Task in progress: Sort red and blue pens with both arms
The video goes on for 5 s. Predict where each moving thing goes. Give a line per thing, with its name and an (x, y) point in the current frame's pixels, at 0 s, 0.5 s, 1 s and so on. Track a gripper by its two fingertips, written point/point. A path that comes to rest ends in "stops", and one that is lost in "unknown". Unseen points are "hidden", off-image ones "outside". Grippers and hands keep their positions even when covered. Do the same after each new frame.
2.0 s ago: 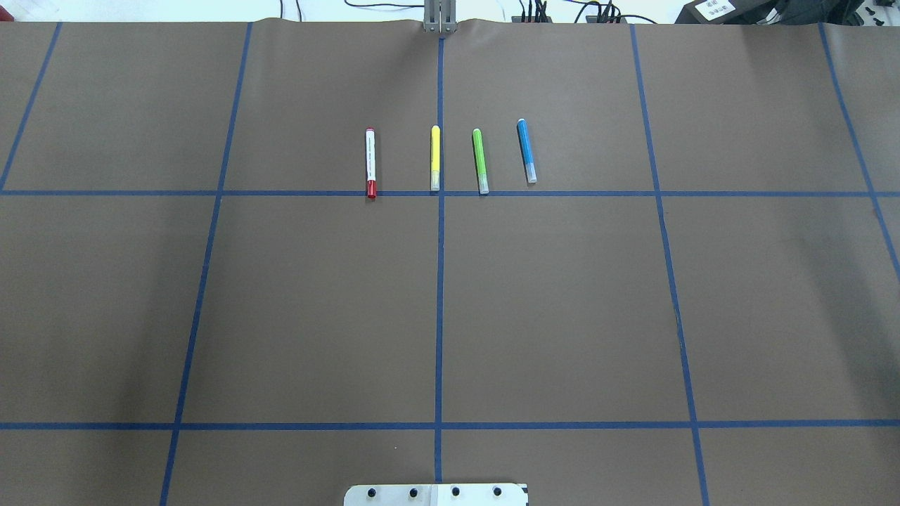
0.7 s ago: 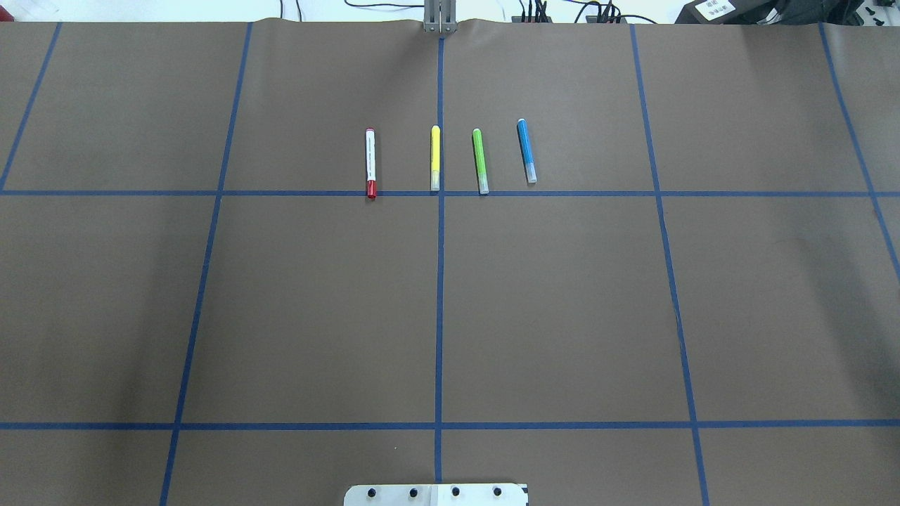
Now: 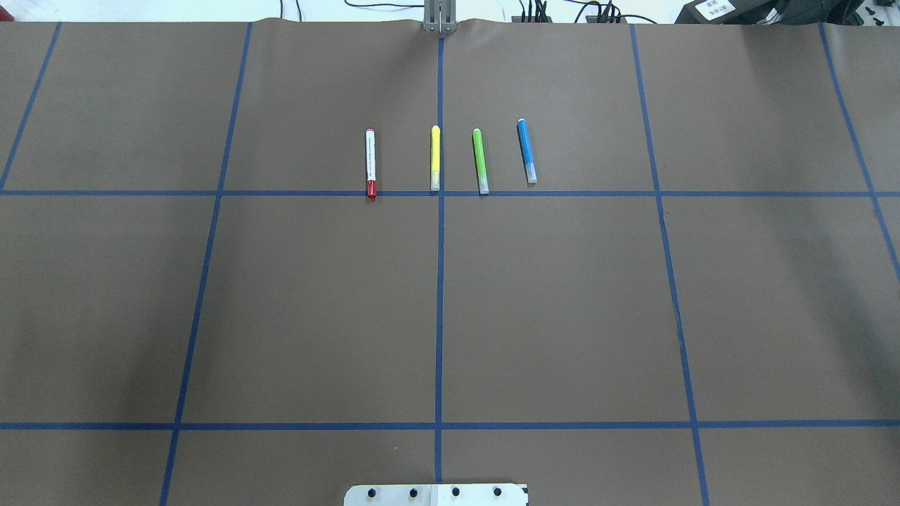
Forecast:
white marker with red cap: (370, 164) (370, 164) (370, 164) (370, 164) (370, 164) (370, 164) (370, 164) (370, 164) (369, 159) (368, 150) (363, 137)
robot's left gripper: outside outside (81, 75)/(138, 88) (239, 97)/(293, 102) (321, 140)/(371, 140) (344, 157)/(390, 159) (357, 168)/(393, 169) (358, 172)/(388, 173) (361, 175)/(384, 175) (371, 176)/(379, 176) (365, 151)/(373, 150)
robot's right gripper: outside outside (876, 163)/outside (805, 143)/(857, 138) (734, 132)/(786, 126) (697, 137)/(749, 132) (684, 138)/(734, 134) (678, 134)/(728, 131) stops

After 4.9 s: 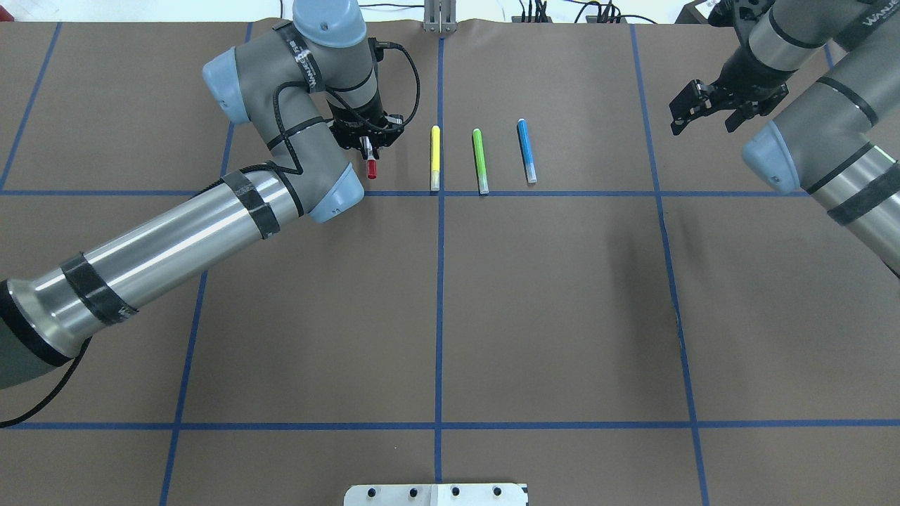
white marker with red cap: (367, 143) (343, 112) (320, 88) (311, 83) (306, 79) (305, 79) (305, 79) (305, 79) (305, 79) (284, 84) (230, 88)
blue pen: (526, 150) (526, 150) (526, 150) (526, 150) (526, 150) (526, 150) (526, 150) (526, 152) (525, 140) (561, 101) (645, 96)
robot's left gripper: (367, 156)/(375, 155) (346, 126)/(354, 125) (317, 102)/(326, 101) (307, 97)/(316, 96) (304, 94)/(313, 94) (304, 94)/(313, 93) (304, 94)/(313, 93) (304, 94)/(312, 93) (303, 94)/(312, 93) (290, 100)/(298, 100) (223, 106)/(232, 105)
robot's right gripper: (674, 131)/(724, 129) (619, 136)/(670, 134) (549, 136)/(597, 135) (529, 148)/(570, 145) (525, 155)/(560, 149) (523, 167)/(555, 160) (523, 173)/(548, 168) (526, 174)/(542, 170) (526, 161)/(534, 159) (551, 121)/(559, 119) (647, 122)/(655, 120)

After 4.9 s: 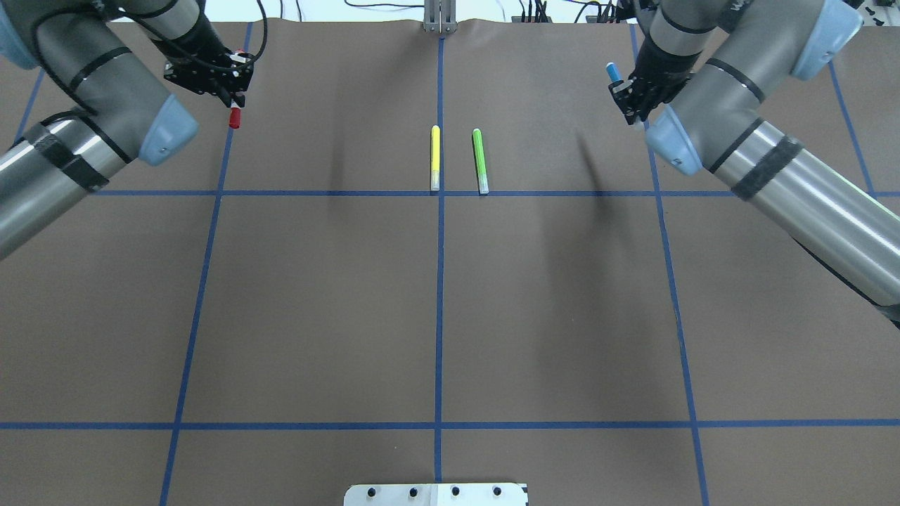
white marker with red cap: (239, 90) (185, 81) (121, 73) hidden hidden hidden hidden hidden hidden hidden hidden
blue pen: (629, 96) (722, 99) (814, 101) hidden hidden hidden hidden hidden hidden hidden hidden
robot's left gripper: (236, 105)/(245, 105) (184, 96)/(193, 96) (105, 90)/(115, 92) (4, 111)/(15, 114) outside outside outside outside outside stops
robot's right gripper: (628, 121)/(636, 119) (727, 121)/(736, 118) (839, 127)/(848, 122) outside outside outside outside outside outside outside outside

